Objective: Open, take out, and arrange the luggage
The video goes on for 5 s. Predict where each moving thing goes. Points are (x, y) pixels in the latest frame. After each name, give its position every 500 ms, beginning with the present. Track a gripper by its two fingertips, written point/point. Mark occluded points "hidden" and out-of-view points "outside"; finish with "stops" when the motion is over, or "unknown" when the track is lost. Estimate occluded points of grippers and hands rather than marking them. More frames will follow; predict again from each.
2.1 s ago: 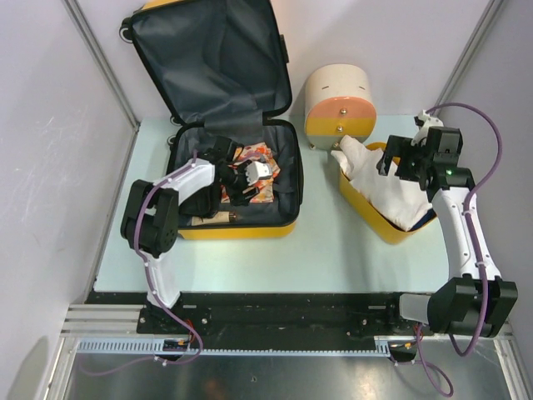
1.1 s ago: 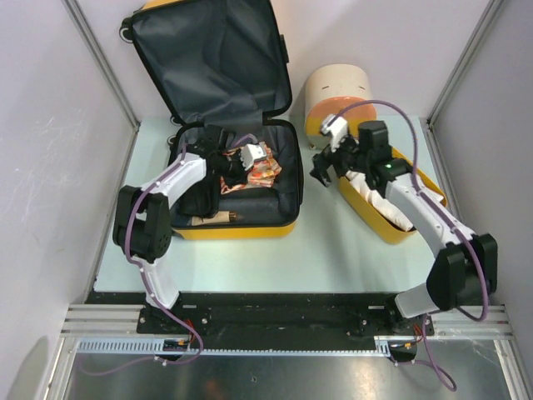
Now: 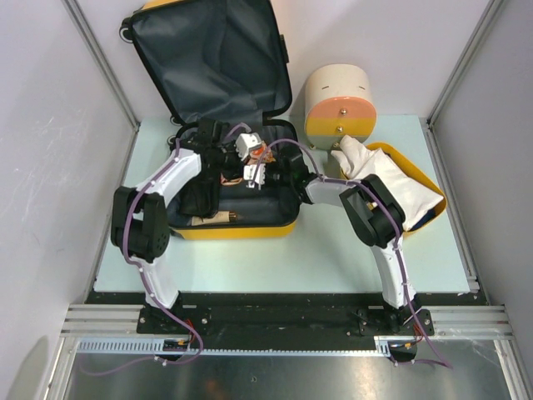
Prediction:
orange floral cloth: (249, 164) (259, 140) (269, 116) (336, 114) (396, 122) (380, 149) (394, 174) (398, 178) (403, 181) stops
black pouch: (201, 185) (201, 185) (201, 185) (201, 185) (201, 185) (201, 185) (201, 185) (201, 185) (208, 183) (227, 177) (241, 174)
robot's left gripper: (246, 173)/(247, 175) (204, 131)/(220, 143) (205, 134)/(220, 145) (211, 137)/(225, 147) (215, 136)/(229, 146) (215, 137)/(229, 147) (208, 147)/(225, 159) (198, 192)/(217, 198) (214, 193)/(217, 194) (233, 176)/(233, 176) (213, 175)/(223, 188)
robot's right gripper: (254, 173)/(254, 170) (250, 148)/(250, 148) (282, 101)/(282, 101) (358, 102)/(358, 102) (405, 118)/(405, 118) (398, 126)/(398, 126) (416, 181)/(422, 197) (414, 152)/(445, 165) (353, 159)/(384, 152) (313, 178)/(334, 165) (285, 159)/(305, 152)

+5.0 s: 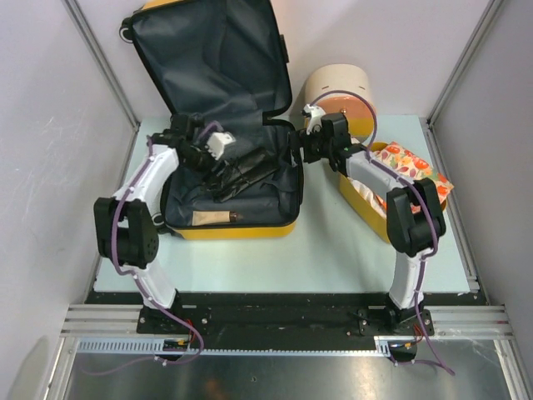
beige cosmetic tube: (214, 217) (214, 217) (214, 217) (216, 208) (219, 197) (227, 180) (227, 179) (233, 172) (246, 157) (270, 139) (286, 141)
orange drawer of round organizer: (341, 107) (341, 107) (341, 107) (341, 107) (341, 107) (341, 107) (341, 107) (342, 115) (343, 122) stops
robot's left gripper: (210, 174)/(221, 187) (199, 177)/(202, 181) (217, 211)/(221, 220) (221, 215)/(222, 215) (228, 193)/(228, 193) (234, 176)/(234, 176) (234, 176)/(234, 176) (239, 163)/(239, 163) (252, 153)/(252, 153) (282, 136)/(282, 136) (295, 137)/(295, 137)
robot's right gripper: (284, 158)/(305, 151) (285, 158)/(300, 155) (287, 158)/(301, 155) (289, 157)/(305, 155) (335, 114)/(352, 114) (338, 111)/(349, 115) (343, 112)/(345, 113) (346, 125)/(348, 125) (345, 128)/(362, 136) (325, 115)/(340, 111) (295, 124)/(308, 117)

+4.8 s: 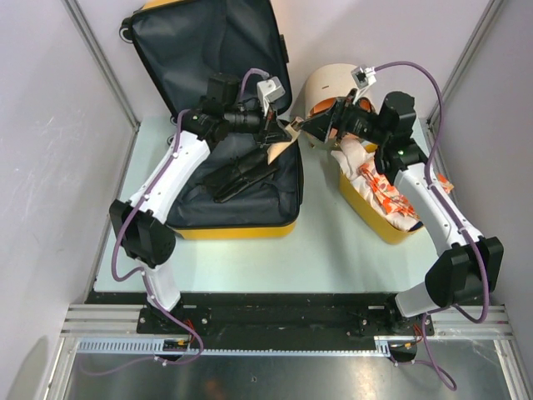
beige cosmetic tube: (284, 141) (290, 140) (299, 133) (324, 115) (337, 107) (342, 113) (347, 118) (345, 118) hidden hidden hidden
orange drawer of round organizer: (343, 122) (343, 122) (343, 122) (343, 122) (343, 122) (343, 122) (343, 122) (342, 119) (341, 108) stops
robot's left gripper: (292, 137)/(292, 137) (298, 135)/(298, 135) (293, 123)/(303, 140) (272, 121)/(288, 138) (267, 119)/(282, 136) (263, 118)/(279, 134) (249, 120)/(267, 132) (229, 128)/(250, 138) (225, 134)/(246, 146) (226, 166)/(242, 177) (234, 175)/(234, 175)
robot's right gripper: (299, 124)/(312, 116) (296, 122)/(304, 119) (318, 110)/(323, 110) (349, 90)/(354, 93) (347, 91)/(352, 93) (352, 89)/(366, 92) (366, 100)/(376, 100) (342, 127)/(349, 128) (336, 114)/(346, 114) (330, 119)/(347, 116) (336, 136)/(352, 134)

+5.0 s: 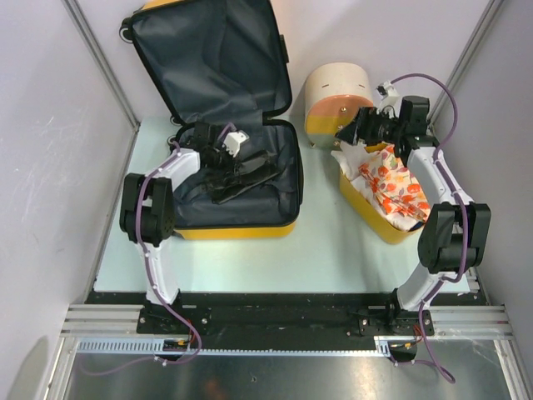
orange floral cloth: (403, 181) (403, 181) (403, 181) (403, 181) (402, 181) (401, 182) (401, 182) (402, 182) (406, 180) (414, 156) (421, 132)
black pouch: (242, 177) (253, 174) (271, 183) (297, 171) (378, 158) (395, 178) (395, 180) (395, 180) (397, 178) (409, 156) (419, 134)
yellow bin: (391, 195) (391, 195) (391, 195) (391, 195) (391, 195) (391, 195) (391, 195) (391, 195) (393, 192) (405, 170) (416, 147)
white cloth: (386, 182) (386, 182) (386, 182) (386, 182) (386, 182) (386, 182) (386, 182) (386, 182) (387, 180) (399, 161) (408, 141)
robot's left gripper: (234, 174)/(234, 174) (244, 168)/(244, 168) (262, 172)/(262, 172) (270, 151)/(277, 174) (270, 149)/(280, 175) (269, 150)/(280, 175) (263, 156)/(275, 181) (259, 161)/(271, 187) stops
robot's right gripper: (336, 135)/(352, 134) (298, 154)/(312, 145) (291, 162)/(298, 156) (320, 162)/(320, 162) (409, 168)/(409, 169) (421, 184)/(432, 191) (378, 168)/(403, 160) (351, 197)/(367, 187) (361, 199)/(361, 199) (404, 195)/(404, 195) (412, 163)/(412, 163)

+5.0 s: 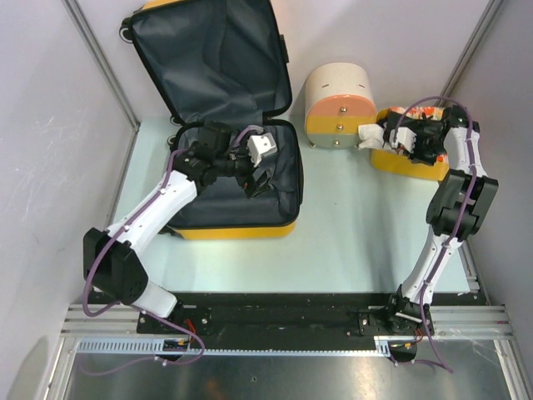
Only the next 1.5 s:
orange floral cloth: (421, 132) (418, 109) stops
black pouch: (419, 133) (418, 115) stops
yellow bin: (416, 146) (416, 127) stops
white cloth: (408, 140) (409, 124) stops
robot's left gripper: (261, 162)/(273, 187) (252, 155)/(267, 177) (210, 137)/(231, 146) (201, 168)/(224, 178)
robot's right gripper: (412, 161)/(412, 161) (412, 147)/(416, 132) (412, 142)/(431, 119) (329, 195)/(351, 184)

